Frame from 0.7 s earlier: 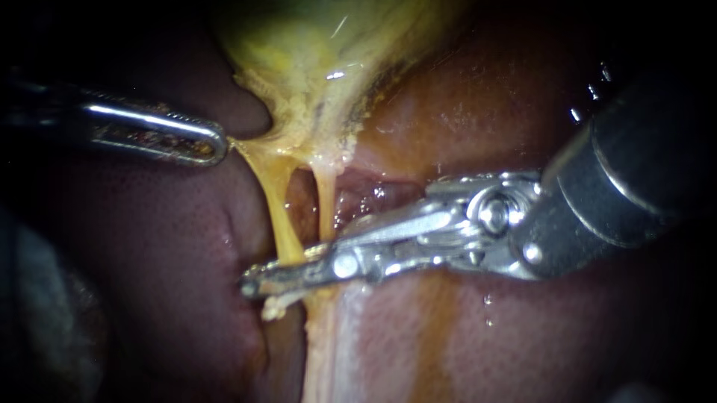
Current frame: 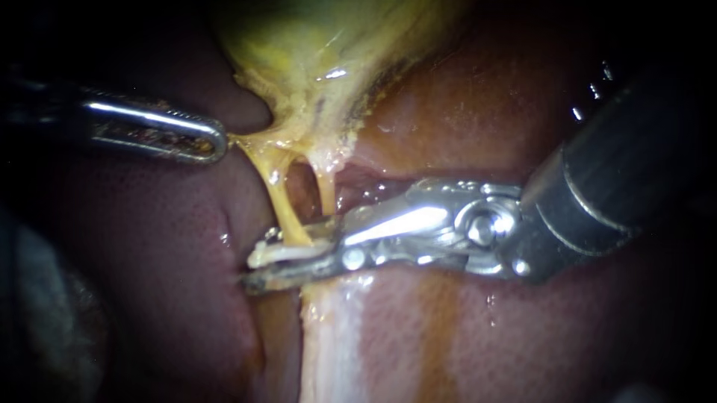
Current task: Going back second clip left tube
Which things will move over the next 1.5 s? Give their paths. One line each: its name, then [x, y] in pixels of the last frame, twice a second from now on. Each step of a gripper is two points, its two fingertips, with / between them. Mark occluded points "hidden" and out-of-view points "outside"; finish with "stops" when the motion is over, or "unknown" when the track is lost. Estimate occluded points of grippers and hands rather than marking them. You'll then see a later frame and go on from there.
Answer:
right gripper: [266, 235]/[243, 284] [322, 210]/[304, 275] [414, 181]/[414, 261] [434, 187]/[435, 269]

